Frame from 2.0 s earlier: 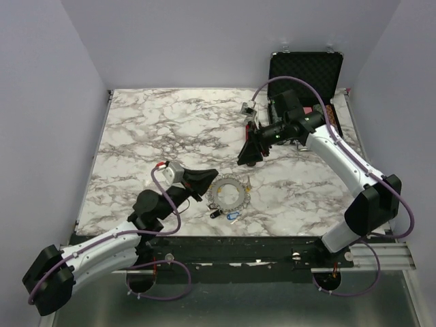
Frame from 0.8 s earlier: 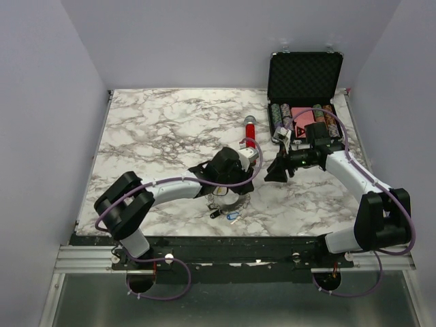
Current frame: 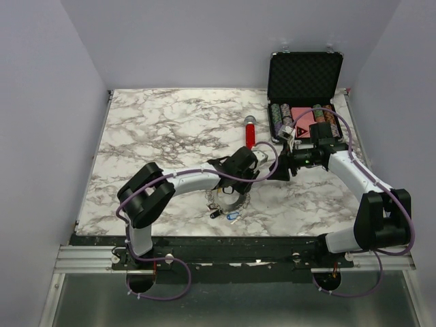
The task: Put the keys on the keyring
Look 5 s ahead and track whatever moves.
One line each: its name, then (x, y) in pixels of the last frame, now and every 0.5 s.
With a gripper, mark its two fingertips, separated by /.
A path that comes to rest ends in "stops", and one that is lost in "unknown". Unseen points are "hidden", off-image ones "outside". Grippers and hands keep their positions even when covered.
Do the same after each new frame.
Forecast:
robot's left gripper: (244, 186)/(249, 190) (245, 186)/(248, 189) (246, 187)/(246, 187) (241, 188)/(241, 188) (234, 188)/(234, 188) (225, 186)/(225, 186) stops
robot's right gripper: (267, 176)/(270, 169) (267, 176)/(270, 168) (268, 176)/(270, 168) (268, 178)/(269, 170) (262, 180)/(260, 172) (249, 177)/(246, 166) (238, 189)/(232, 180) (238, 196)/(233, 188) (233, 191)/(230, 185) (230, 189)/(228, 186) (226, 186)/(226, 184)

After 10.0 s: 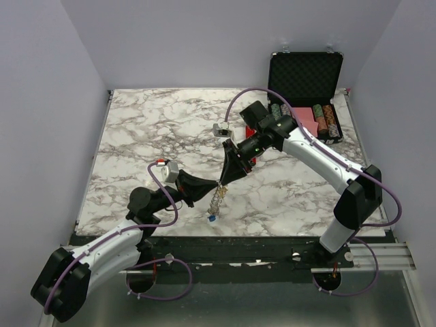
metal keyring disc with tagged keys: (218, 199) (218, 196) (223, 194) (227, 192) (230, 189) (230, 190) (230, 191) (226, 194) (223, 191) stops
robot's left gripper: (217, 181)/(217, 181) (216, 180)/(216, 180) (212, 174)/(216, 183) (213, 175)/(218, 187) (225, 179)/(227, 184) (226, 175)/(227, 179) (228, 177)/(228, 177) (222, 182)/(222, 182) (215, 179)/(215, 179) (214, 176)/(214, 176) (213, 176)/(213, 176)
robot's right gripper: (221, 184)/(220, 181) (219, 183)/(219, 183) (224, 181)/(224, 181) (231, 179)/(231, 179) (230, 177)/(230, 177) (230, 177)/(230, 177) (230, 178)/(230, 178) (233, 176)/(231, 168) (231, 184)/(226, 176) (228, 179)/(223, 171) (225, 180)/(222, 175)

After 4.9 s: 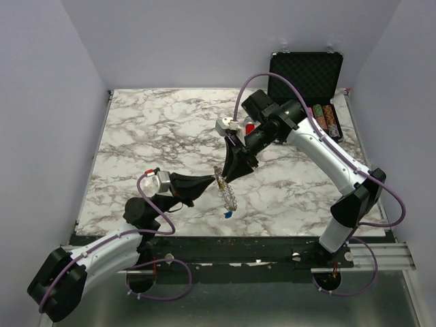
metal keyring disc with tagged keys: (225, 189) (224, 189) (223, 188) (221, 187) (221, 186) (220, 186) (220, 188) (219, 188) (218, 188) (219, 190) (215, 186)
robot's left gripper: (214, 176)/(214, 176) (213, 175)/(213, 175) (212, 174)/(212, 174) (211, 174)/(211, 174) (210, 173)/(210, 173) (209, 173)/(209, 173) (210, 172)/(210, 172) (208, 171)/(208, 171) (209, 173)/(209, 173) (208, 171)/(208, 171) (205, 168)/(205, 168)
robot's right gripper: (226, 181)/(223, 175) (222, 177)/(220, 173) (221, 178)/(220, 175) (220, 181)/(218, 176) (217, 178)/(217, 178) (215, 179)/(215, 179) (214, 181)/(214, 181) (216, 179)/(214, 176) (217, 175)/(214, 169) (214, 179)/(212, 174) (211, 175)/(210, 171)

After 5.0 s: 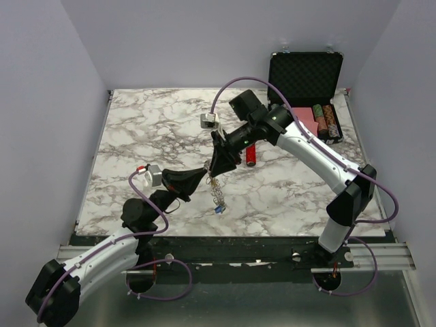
metal keyring disc with tagged keys: (215, 186) (214, 185) (212, 183) (215, 186) (222, 180) (225, 181) (225, 184) (224, 187) (225, 188) (225, 189) (221, 192)
robot's left gripper: (205, 168)/(205, 168) (204, 167)/(204, 167) (204, 167)/(204, 167) (193, 167)/(203, 178) (215, 175)/(221, 189) (223, 177)/(227, 189) (220, 172)/(226, 184) (223, 172)/(226, 180) (227, 176)/(227, 176) (227, 177)/(227, 177) (223, 181)/(223, 181)
robot's right gripper: (211, 175)/(210, 171) (208, 173)/(208, 170) (207, 171)/(207, 171) (215, 174)/(215, 174) (226, 170)/(226, 170) (226, 173)/(226, 173) (226, 175)/(226, 175) (226, 177)/(226, 177) (228, 177)/(228, 177) (228, 177)/(228, 177) (229, 185)/(227, 179)

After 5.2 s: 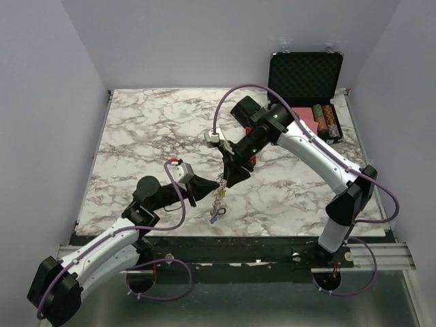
metal keyring disc with tagged keys: (219, 194) (214, 190) (212, 188) (208, 185) (214, 184) (214, 185) (213, 184) (213, 184) (212, 185) stops
robot's left gripper: (219, 183)/(219, 183) (212, 179)/(212, 179) (208, 175)/(208, 175) (206, 172)/(206, 172) (210, 171)/(210, 171) (211, 170)/(211, 170) (210, 170)/(210, 170) (210, 170)/(210, 170) (209, 170)/(209, 170) (210, 173)/(210, 173) (211, 175)/(211, 175)
robot's right gripper: (227, 186)/(225, 178) (233, 172)/(230, 163) (235, 174)/(230, 166) (234, 166)/(229, 161) (227, 165)/(224, 162) (219, 169)/(219, 166) (217, 169)/(217, 167) (216, 169)/(216, 169) (214, 172)/(214, 172) (214, 170)/(214, 170) (218, 168)/(217, 168)

